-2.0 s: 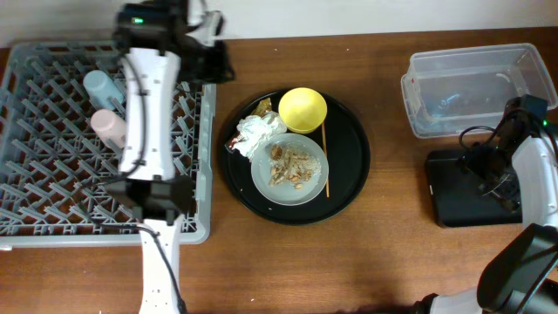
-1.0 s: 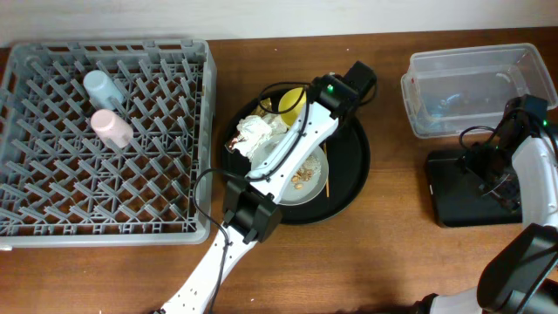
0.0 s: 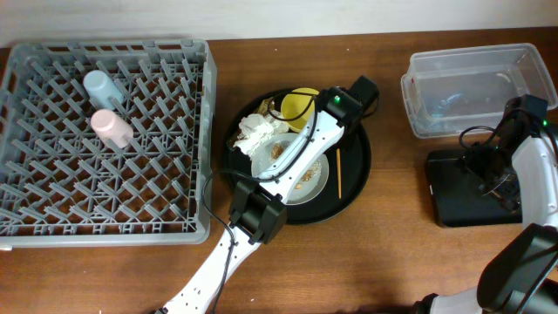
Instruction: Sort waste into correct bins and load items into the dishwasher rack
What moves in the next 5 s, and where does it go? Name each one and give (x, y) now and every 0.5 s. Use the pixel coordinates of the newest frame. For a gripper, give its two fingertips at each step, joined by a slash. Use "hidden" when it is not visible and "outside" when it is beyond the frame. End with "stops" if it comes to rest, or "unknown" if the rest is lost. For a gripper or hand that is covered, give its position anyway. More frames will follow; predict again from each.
wooden chopstick: (338, 159) (339, 159) (339, 160) (342, 160) (316, 147) (214, 94) (202, 104) (193, 113) (192, 117) stops
gold snack wrapper: (252, 121) (254, 120) (255, 120) (255, 118) (259, 112) stops
robot's left gripper: (329, 141)/(329, 141) (340, 139)/(350, 141) (337, 147)/(345, 148) (344, 153)/(344, 153) (345, 138)/(345, 138) (191, 73)/(191, 73) (190, 84)/(191, 84) (175, 88)/(204, 85) (122, 36)/(175, 24) (2, 169)/(42, 127) (3, 169)/(43, 126)
robot's right gripper: (465, 175)/(502, 204) (465, 175)/(502, 204) (466, 175)/(502, 204) (465, 175)/(502, 204) (465, 175)/(502, 204) (466, 175)/(502, 204) (465, 175)/(502, 204) (466, 175)/(502, 204) (466, 175)/(502, 204) (456, 168)/(490, 199) (294, 108)/(335, 101)

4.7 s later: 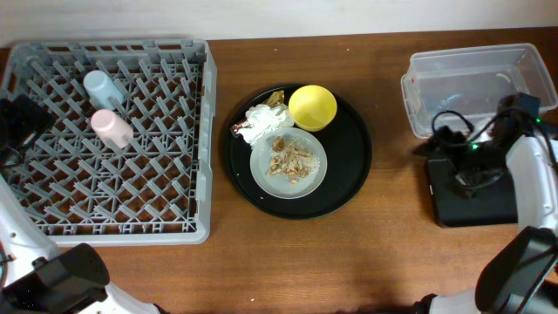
crumpled white napkin: (261, 122) (260, 120) (258, 117) (257, 115) (371, 105) (439, 99) stops
white paper tissue: (270, 123) (270, 123) (270, 123) (270, 123) (270, 123) (270, 123) (268, 125) (284, 119) (371, 88) (459, 58) (455, 102)
gold snack wrapper: (259, 112) (259, 112) (259, 112) (259, 112) (259, 112) (258, 112) (257, 112) (274, 106) (368, 74) (462, 43) (446, 79)
robot's right gripper: (413, 152)/(439, 182) (253, 106)/(294, 97) (247, 119)/(274, 108) (259, 93)/(259, 93) (460, 33)/(460, 33) (384, 45)/(424, 56) (233, 93)/(265, 105) (250, 119)/(255, 121) (268, 92)/(268, 92) (463, 33)/(463, 34) (454, 40)/(485, 70)

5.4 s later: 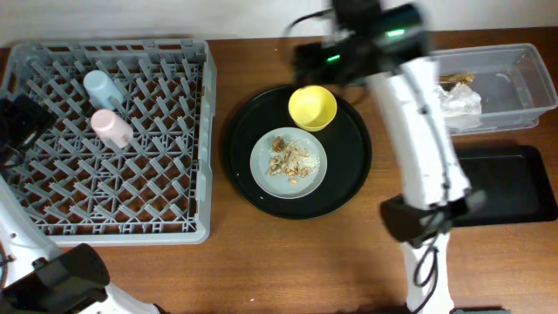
light grey plate: (289, 162) (289, 162) (289, 162) (289, 162) (289, 162) (289, 160) (305, 155) (359, 150) (431, 148) (473, 150) (480, 157)
food scraps and rice: (292, 160) (292, 160) (292, 160) (292, 160) (293, 158) (295, 154) (314, 149) (372, 147) (448, 145) (482, 152) (485, 164)
robot's right gripper: (294, 78)/(341, 75) (273, 116)/(305, 108) (292, 111)/(334, 104) (249, 160)/(282, 150) (241, 178)/(262, 169) (256, 172)/(256, 172) (262, 160)/(262, 160) (296, 154)/(296, 154) (386, 127)/(387, 127) (452, 121)/(452, 121) (460, 122)/(460, 122)

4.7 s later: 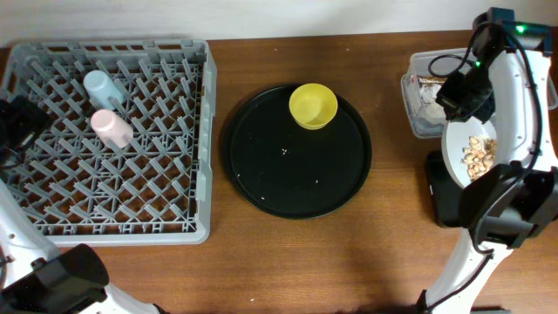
light grey plate: (482, 152) (478, 160) (475, 167) (476, 156) (487, 155) (410, 159) (310, 165) (290, 166) stops
food scraps and rice: (485, 157) (485, 169) (483, 183) (481, 186) stops
robot's left gripper: (1, 170)/(41, 127) (1, 170)/(41, 127) (1, 170)/(41, 127) (1, 170)/(41, 127) (1, 170)/(41, 127) (1, 170)/(40, 127) (1, 170)/(40, 127) (1, 170)/(40, 127) (1, 170)/(40, 127) (85, 131)/(117, 94) (299, 158)/(332, 165)
robot's right gripper: (449, 119)/(449, 119) (459, 121)/(459, 121) (473, 122)/(473, 123) (490, 122)/(490, 122) (508, 122)/(508, 122) (466, 99)/(466, 99) (272, 153)/(272, 153) (258, 108)/(294, 102) (326, 77)/(366, 82) (479, 76)/(520, 103) (479, 76)/(520, 102)

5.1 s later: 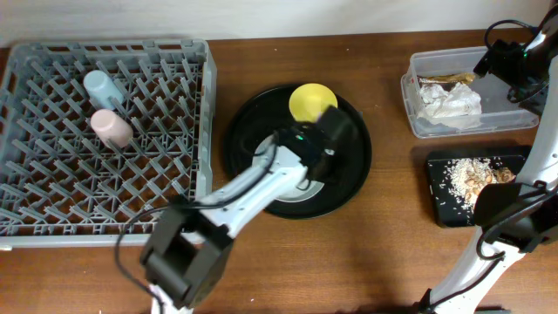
light grey plate: (290, 166) (288, 161) (259, 125) (215, 74) (208, 73) (200, 71) stops
yellow bowl: (313, 106) (313, 106) (313, 106) (313, 106) (313, 106) (313, 106) (304, 105) (293, 104) (147, 96) (54, 114) (57, 113)
robot's left gripper: (309, 162)/(341, 170) (316, 171)/(330, 175) (324, 143)/(324, 143) (212, 40)/(212, 40) (204, 49)/(204, 49) (168, 51)/(191, 40) (313, 84)/(335, 100) (319, 123)/(323, 127) (166, 59)/(166, 59) (37, 105)/(37, 105) (53, 100)/(53, 100)

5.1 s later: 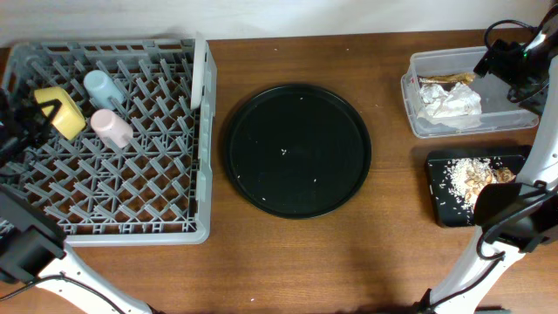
yellow bowl: (60, 112) (60, 124) (59, 137) (58, 147) (58, 147) (55, 151) (54, 154) stops
robot's left gripper: (59, 106)/(59, 106) (37, 140)/(25, 127) outside (52, 111)/(52, 111) (33, 139)/(33, 139) (39, 142)/(39, 142) (0, 169)/(6, 156) (102, 192)/(151, 165) (150, 178)/(202, 194) (145, 174)/(198, 189) (138, 197)/(188, 202)

